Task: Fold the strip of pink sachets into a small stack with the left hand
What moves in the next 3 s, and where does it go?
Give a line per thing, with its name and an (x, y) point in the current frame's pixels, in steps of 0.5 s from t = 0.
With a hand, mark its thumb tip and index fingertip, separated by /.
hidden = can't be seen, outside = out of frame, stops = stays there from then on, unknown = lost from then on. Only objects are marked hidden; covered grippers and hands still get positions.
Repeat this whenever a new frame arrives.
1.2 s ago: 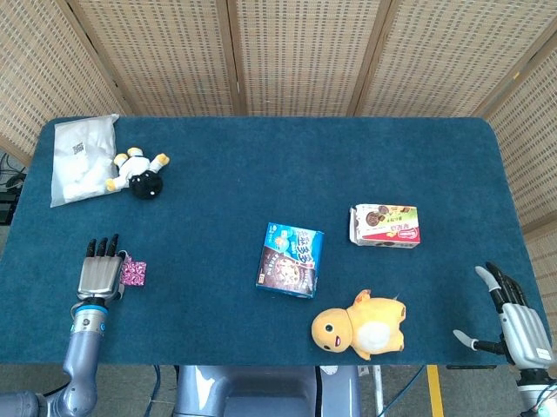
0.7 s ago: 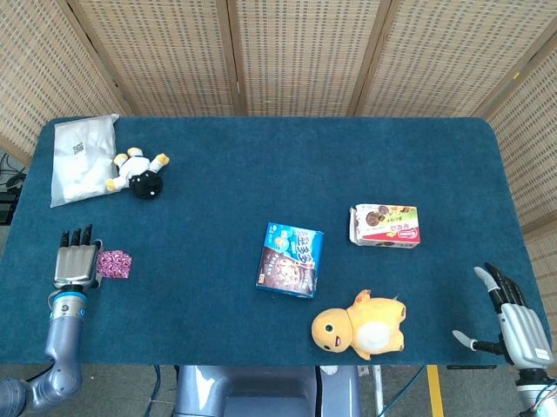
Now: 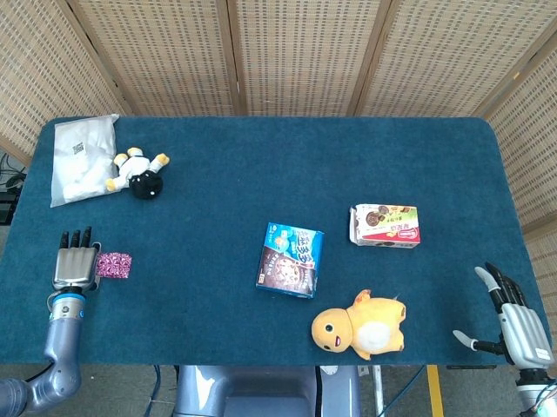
left robot hand: (97, 281)/(89, 227) (96, 282)/(89, 227) (99, 282)/(91, 226) (100, 282)/(92, 227) (103, 279)/(94, 226) (112, 278)/(98, 225) (110, 294)/(105, 237)

